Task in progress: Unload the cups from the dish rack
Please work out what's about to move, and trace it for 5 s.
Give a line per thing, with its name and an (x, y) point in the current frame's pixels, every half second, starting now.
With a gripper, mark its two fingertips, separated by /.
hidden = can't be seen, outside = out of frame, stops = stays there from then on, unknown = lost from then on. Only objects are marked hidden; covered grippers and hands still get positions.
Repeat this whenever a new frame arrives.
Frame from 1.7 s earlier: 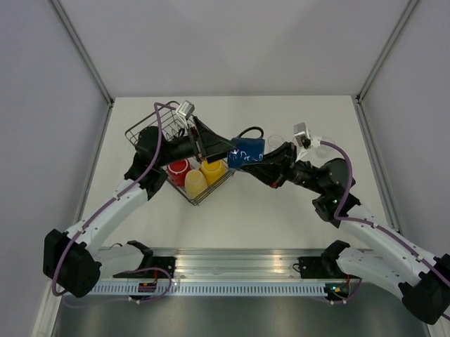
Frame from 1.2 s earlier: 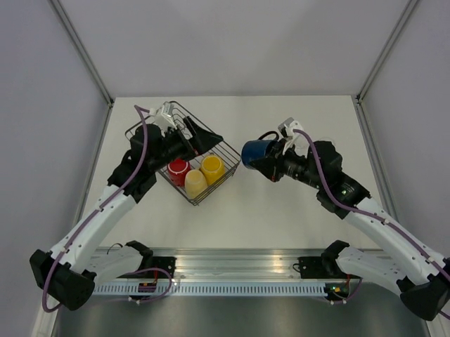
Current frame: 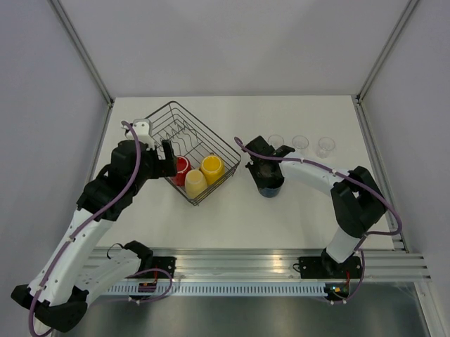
red mug: (179, 171) (179, 171) (179, 171) (179, 171) (179, 171) (179, 171) (179, 171) (179, 170) (179, 166) (180, 159) (188, 151)
robot's left gripper: (148, 159)/(175, 158) (148, 160)/(175, 159) (150, 160)/(177, 160) (165, 168)/(191, 167) (163, 166)/(187, 162) (166, 165)/(190, 161) (167, 169)/(190, 165) (169, 169)/(190, 165) (168, 166)/(190, 162) (167, 156)/(190, 150) (174, 149)/(196, 144)
robot's right gripper: (260, 187)/(262, 187) (258, 188)/(262, 186) (253, 175)/(272, 167) (262, 163)/(287, 154) (263, 170)/(287, 161) (262, 170)/(286, 160) (261, 170)/(285, 161) (261, 170)/(284, 161) (261, 170)/(285, 160) (261, 171)/(284, 160) (249, 167)/(270, 157)

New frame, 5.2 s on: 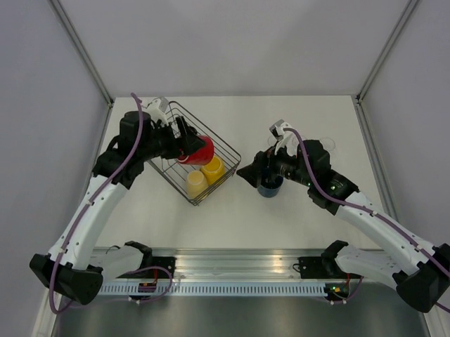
red mug: (196, 150) (217, 160) (229, 166) (232, 167) (247, 165) (270, 154) hidden (305, 178) stops
robot's left gripper: (185, 146)/(204, 143) (215, 156)/(222, 154) (231, 164)/(232, 159) (234, 163)/(235, 158) (218, 152)/(228, 143) (193, 148)/(213, 147) (169, 168)/(193, 172) (163, 176)/(188, 180) stops
robot's right gripper: (238, 171)/(254, 158) (233, 183)/(237, 164) (233, 185)/(231, 170) (232, 178)/(232, 178) (245, 176)/(246, 176) (276, 161)/(277, 161) (300, 169)/(301, 168) (296, 182)/(296, 182) (297, 185)/(298, 185) (297, 186)/(298, 186) (295, 179)/(305, 175)

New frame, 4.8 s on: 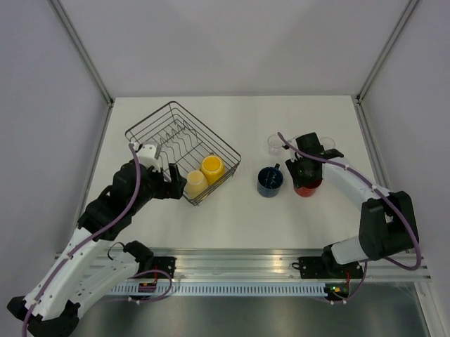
bright yellow mug with black handle: (212, 169) (212, 169) (212, 169) (212, 169) (212, 169) (212, 169) (211, 169) (210, 167) (210, 155) (227, 152) (242, 160)
robot's left gripper: (160, 177)/(185, 180) (167, 171)/(192, 171) (186, 157)/(211, 158) (197, 153)/(220, 159) (201, 159)/(223, 166) (202, 163)/(223, 170) (202, 165)/(222, 171) (199, 162)/(220, 169) (196, 150)/(218, 154) (216, 146)/(234, 149) (241, 154)/(245, 158)
robot's right gripper: (295, 186)/(301, 183) (296, 158)/(321, 152) (285, 151)/(308, 148) (284, 160)/(306, 154) (282, 164)/(303, 156) (281, 165)/(302, 157) (281, 165)/(301, 157) (281, 165)/(301, 157) (281, 165)/(302, 157) (266, 167)/(277, 158) (250, 186)/(252, 171)

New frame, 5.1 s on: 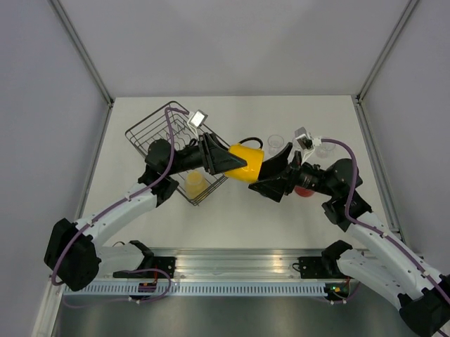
bright yellow mug with black handle: (245, 162) (248, 166) (249, 168) (259, 169) (289, 162) (334, 155) (347, 160) (345, 174) (342, 180) stops
robot's left gripper: (247, 159)/(247, 161) (253, 165)/(250, 166) (253, 165)/(252, 163) (240, 154)/(248, 149) (216, 151)/(234, 148) (190, 167)/(211, 172) (173, 184)/(195, 194) (160, 186)/(182, 195) (157, 187)/(179, 196) (158, 186)/(180, 196) (160, 185)/(183, 194)
robot's right gripper: (249, 185)/(252, 168) (246, 185)/(246, 172) (248, 177)/(248, 177) (256, 179)/(256, 178) (283, 167)/(283, 167) (327, 159)/(327, 159) (338, 162)/(338, 161) (336, 178)/(336, 178) (332, 184)/(332, 184) (330, 185)/(335, 183) (331, 173)/(353, 165)

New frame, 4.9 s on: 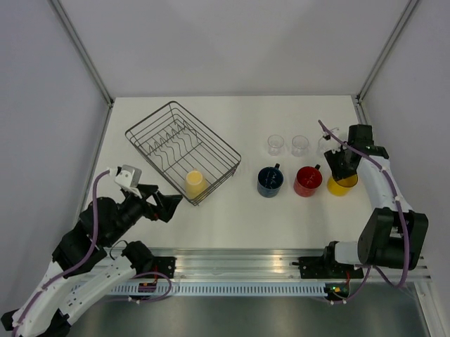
pale yellow mug: (196, 184) (196, 184) (196, 184) (196, 184) (196, 184) (195, 185) (194, 184) (197, 170) (221, 173) (226, 178) (226, 180)
robot's left gripper: (159, 186)/(181, 194) (162, 184)/(187, 190) (164, 178)/(191, 180) (179, 177)/(204, 180) (181, 173)/(206, 175) (184, 181)/(206, 183) (184, 181)/(204, 183) (181, 165)/(201, 165) (216, 169)/(224, 170) (228, 177)/(229, 174) (227, 178)/(225, 173)
robot's right gripper: (333, 177)/(344, 173) (332, 140)/(360, 141) (318, 132)/(336, 135) (295, 136)/(317, 134) (286, 155)/(308, 151) (284, 159)/(306, 154) (282, 158)/(304, 154) (258, 168)/(274, 162) (239, 196)/(244, 179) (234, 197)/(235, 184) (225, 193)/(225, 192)

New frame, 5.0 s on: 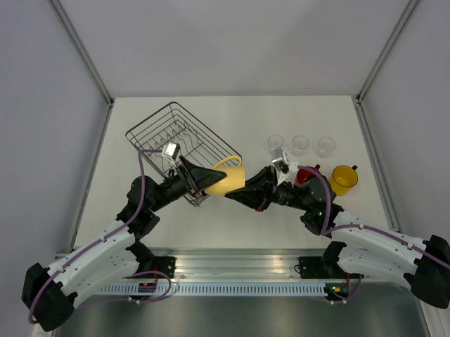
pale yellow mug: (225, 180) (238, 184) (259, 195) (272, 205) (274, 212) stops
robot's left gripper: (227, 178)/(226, 173) (210, 169)/(216, 161) (185, 157)/(206, 153) (148, 166)/(176, 167) (138, 174)/(166, 174) (136, 173)/(165, 173) (134, 174)/(163, 173) (111, 174)/(139, 165) (113, 176)/(142, 172) (105, 188)/(135, 185) (107, 190)/(137, 189)
robot's right gripper: (225, 193)/(225, 192) (236, 198)/(236, 197) (252, 197)/(253, 196) (263, 210)/(263, 210) (264, 217)/(264, 217) (264, 221)/(266, 220) (252, 212)/(269, 202) (283, 160)/(312, 156) (317, 171)/(348, 169) (329, 175)/(361, 172) (328, 175)/(360, 172)

